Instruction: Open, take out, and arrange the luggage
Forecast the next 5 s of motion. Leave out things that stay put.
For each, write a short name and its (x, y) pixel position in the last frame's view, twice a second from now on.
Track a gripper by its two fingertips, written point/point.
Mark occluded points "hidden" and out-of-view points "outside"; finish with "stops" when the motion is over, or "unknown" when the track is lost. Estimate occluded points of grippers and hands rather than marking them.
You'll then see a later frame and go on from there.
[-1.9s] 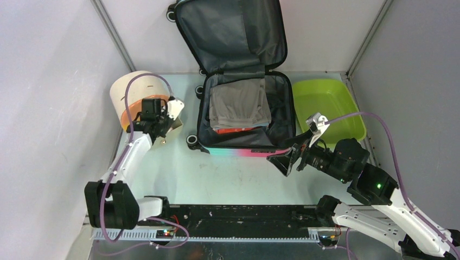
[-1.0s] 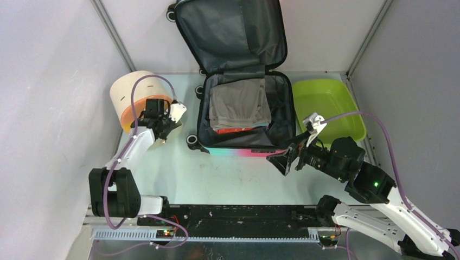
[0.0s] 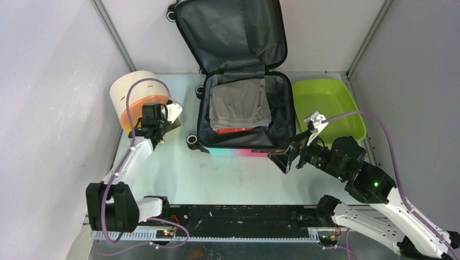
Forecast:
robot's left gripper: (157, 128)/(157, 128) (161, 126)/(167, 131) (170, 138)/(171, 139) (166, 143)/(166, 144) (161, 137)/(161, 137) (157, 134)/(158, 135) (160, 130)/(163, 132) (169, 114)/(187, 125) (172, 105)/(194, 110) (187, 124)/(205, 129) (192, 123)/(208, 127)
robot's right gripper: (267, 154)/(283, 140) (271, 154)/(287, 140) (272, 155)/(288, 141) (274, 155)/(290, 141) (277, 150)/(294, 137) (273, 148)/(291, 135) (274, 149)/(292, 140) (265, 145)/(284, 140) (262, 124)/(281, 123) (253, 99)/(271, 99) (249, 100)/(267, 100)

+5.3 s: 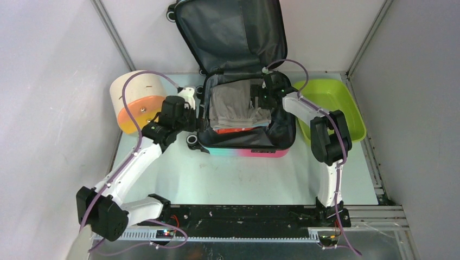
robot's left gripper: (191, 119)/(207, 122) (190, 117)/(206, 119) (190, 120)/(206, 122) (191, 117)/(207, 118) (191, 121)/(207, 122) (190, 124)/(205, 125) (190, 124)/(205, 125) (190, 116)/(206, 117) (198, 101)/(216, 102) (206, 91)/(223, 92) (207, 88)/(223, 87)
robot's right gripper: (250, 107)/(267, 107) (250, 111)/(266, 110) (254, 112)/(258, 111) (252, 109)/(256, 107) (247, 112)/(263, 108) (249, 115)/(264, 112) (256, 113)/(256, 113) (259, 111)/(259, 111) (266, 115)/(266, 115) stops

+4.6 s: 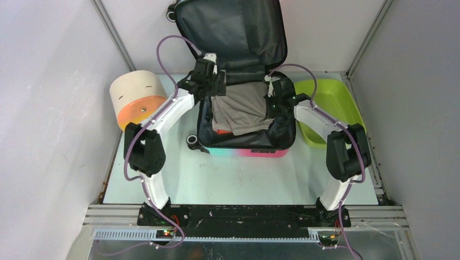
folded gray garment: (241, 108) (241, 108) (241, 108) (241, 108) (240, 108) (240, 108) (239, 106) (241, 105) (251, 103) (274, 99) (315, 103)
robot's left gripper: (207, 90)/(224, 90) (207, 88)/(223, 88) (212, 92)/(224, 91) (219, 90)/(219, 90) (219, 83)/(219, 83) (218, 83)/(218, 83) (217, 80)/(217, 80) (217, 76)/(217, 76) (224, 75)/(224, 75) (248, 68)/(248, 68) (292, 68)/(292, 68)
robot's right gripper: (268, 115)/(268, 115) (268, 116)/(268, 116) (267, 116)/(267, 116) (266, 116)/(266, 116) (261, 117)/(270, 115) (263, 118)/(265, 118) (265, 113)/(265, 113) (268, 111)/(268, 111) (277, 107)/(277, 107) (309, 102)/(309, 102) (356, 111)/(356, 111)

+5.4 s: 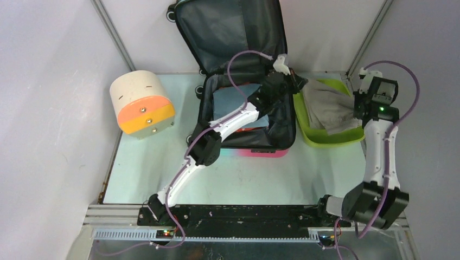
folded gray garment: (329, 107) (324, 114) (325, 115) (324, 115) (323, 116) (323, 117) (323, 118) (323, 119) stops
robot's left gripper: (307, 79)/(307, 79) (298, 75)/(307, 74) (287, 80)/(299, 82) (244, 98)/(259, 104) (213, 122)/(227, 131) (205, 129)/(218, 139) (204, 127)/(217, 137) (200, 125)/(214, 134) (196, 124)/(211, 132) stops
robot's right gripper: (362, 112)/(362, 112) (344, 112)/(344, 112) (334, 110)/(349, 109) (314, 122)/(323, 122) (310, 132)/(316, 132) (301, 136)/(306, 136) (307, 124)/(320, 124) (303, 132)/(316, 129) (307, 129)/(307, 129) (299, 127)/(310, 128) (325, 100)/(337, 103)

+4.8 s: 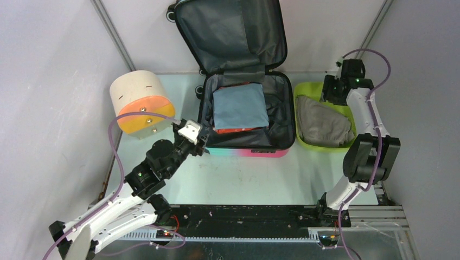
folded gray garment: (323, 123) (323, 123) (323, 123) (323, 122) (324, 118) (324, 115) stops
robot's right gripper: (321, 101)/(333, 103) (322, 113)/(335, 115) (328, 103)/(342, 104) (317, 112)/(328, 113) (323, 111)/(323, 111) (329, 98)/(329, 98) (327, 97)/(338, 97) (338, 110)/(340, 111) (346, 115)/(348, 115) (319, 112)/(325, 114) (273, 100)/(285, 100)

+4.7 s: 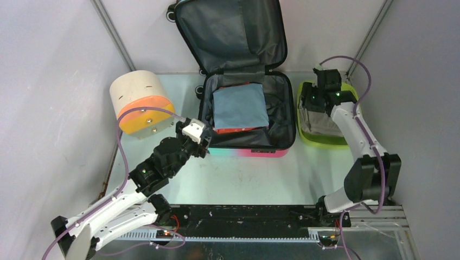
robot's left gripper: (195, 127)/(210, 136) (196, 105)/(212, 108) (212, 106)/(224, 105) (215, 115)/(227, 113) (213, 116)/(226, 116) (212, 116)/(225, 115) (213, 114)/(225, 113) (212, 107)/(224, 105) (214, 110)/(226, 108) (222, 109)/(222, 109) (218, 109)/(218, 109)
robot's right gripper: (299, 106)/(310, 108) (261, 103)/(272, 103) (251, 98)/(261, 97) (255, 101)/(264, 101) (255, 103)/(263, 102) (258, 105)/(266, 105) (261, 105)/(262, 105) (262, 104)/(263, 104) (263, 105)/(264, 105) (263, 106)/(268, 105) (263, 106)/(269, 105)

